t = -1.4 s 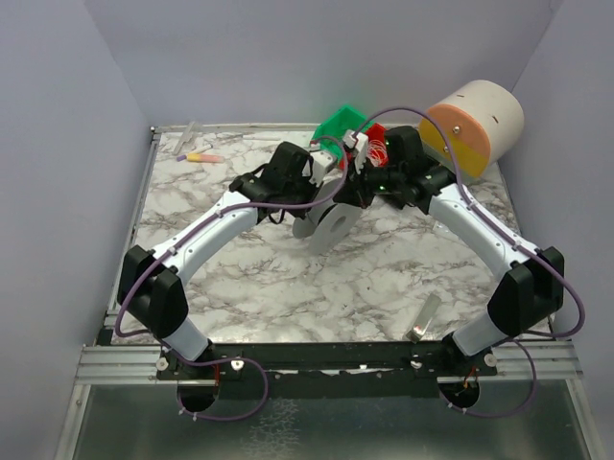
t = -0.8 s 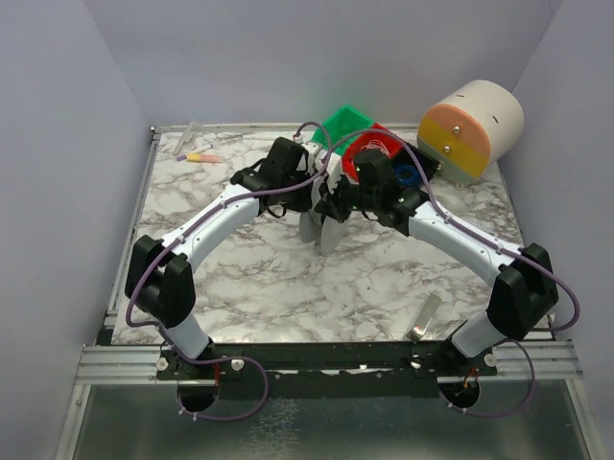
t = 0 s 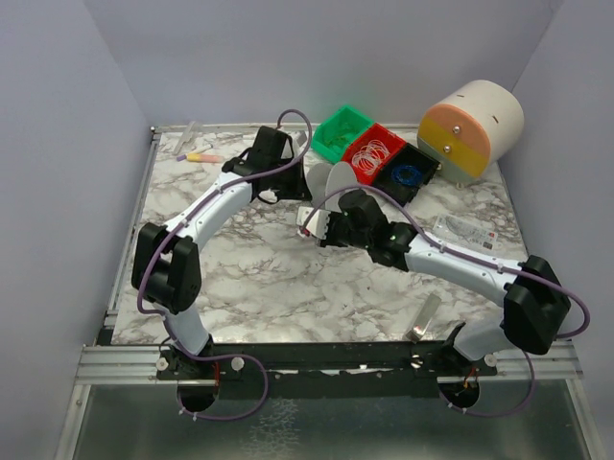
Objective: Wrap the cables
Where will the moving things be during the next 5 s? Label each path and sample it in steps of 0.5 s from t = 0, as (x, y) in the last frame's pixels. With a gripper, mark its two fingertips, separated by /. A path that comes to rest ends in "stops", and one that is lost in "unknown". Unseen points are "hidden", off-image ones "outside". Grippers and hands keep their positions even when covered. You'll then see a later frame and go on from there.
grey plastic spool: (328, 199) (324, 202) (320, 205) (317, 206) (310, 212) (312, 216) stops
robot's left gripper: (310, 197)/(310, 197) (308, 191)/(308, 191) (300, 201)/(300, 201) (290, 208)/(290, 208) (279, 224)/(284, 221) (272, 234)/(281, 230) (264, 236)/(273, 231) (255, 218)/(265, 215) (236, 200)/(249, 200) (235, 205)/(248, 205) (231, 208)/(244, 207)
robot's right gripper: (323, 223)/(323, 223) (334, 230)/(334, 230) (337, 228)/(340, 214) (353, 244)/(358, 225) (358, 236)/(366, 221) (361, 226)/(367, 219) (363, 219)/(373, 210) (366, 228)/(366, 228) (354, 237)/(354, 237) (351, 220)/(351, 220) (343, 214)/(343, 214)

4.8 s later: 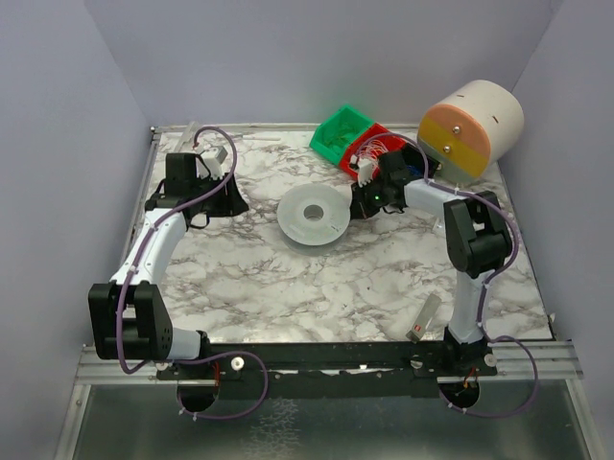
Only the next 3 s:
robot's left gripper: (235, 208)/(247, 207) (231, 208)/(243, 208) (231, 208)/(243, 207) (228, 207)/(241, 206) (215, 206)/(243, 212) (190, 223)/(225, 235) (188, 223)/(224, 236)
robot's right gripper: (348, 217)/(348, 217) (342, 215)/(342, 215) (354, 207)/(354, 207) (365, 226)/(375, 219) (386, 204)/(412, 185) (418, 224)/(453, 200) (421, 239)/(457, 218)

